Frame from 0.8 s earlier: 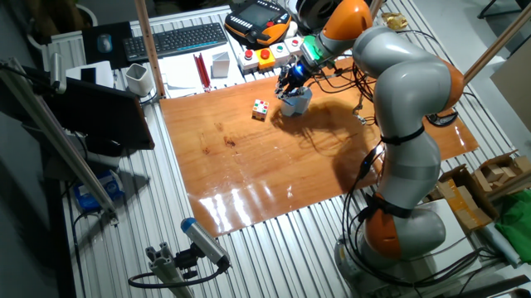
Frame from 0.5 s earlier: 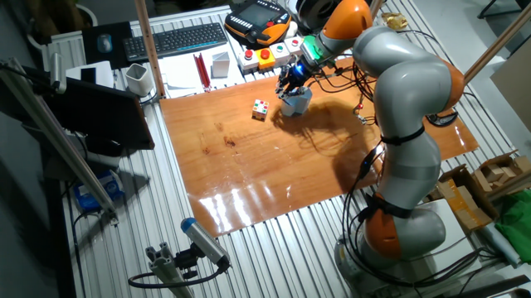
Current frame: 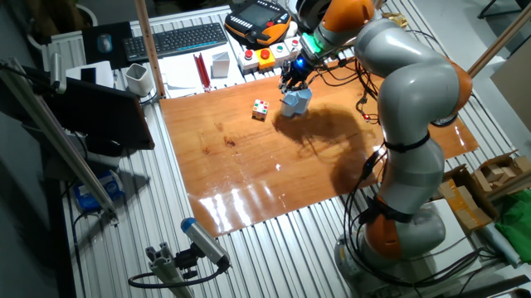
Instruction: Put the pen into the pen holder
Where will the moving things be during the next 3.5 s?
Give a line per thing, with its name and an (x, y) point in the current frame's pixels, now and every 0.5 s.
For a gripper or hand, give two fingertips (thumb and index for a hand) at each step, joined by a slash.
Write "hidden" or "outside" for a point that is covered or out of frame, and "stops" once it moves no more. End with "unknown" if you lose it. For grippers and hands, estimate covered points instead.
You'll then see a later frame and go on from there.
human hand: outside outside outside outside (165, 15)/(173, 18) (153, 21)/(160, 23) (160, 23)/(167, 25) (181, 26)/(190, 31)
gripper: (279, 89)/(281, 92) (282, 89)/(282, 89) (283, 89)/(283, 89) (283, 89)/(283, 89) (282, 92)/(282, 92) (279, 97)/(279, 97) (286, 96)/(286, 96) (289, 96)/(289, 96)

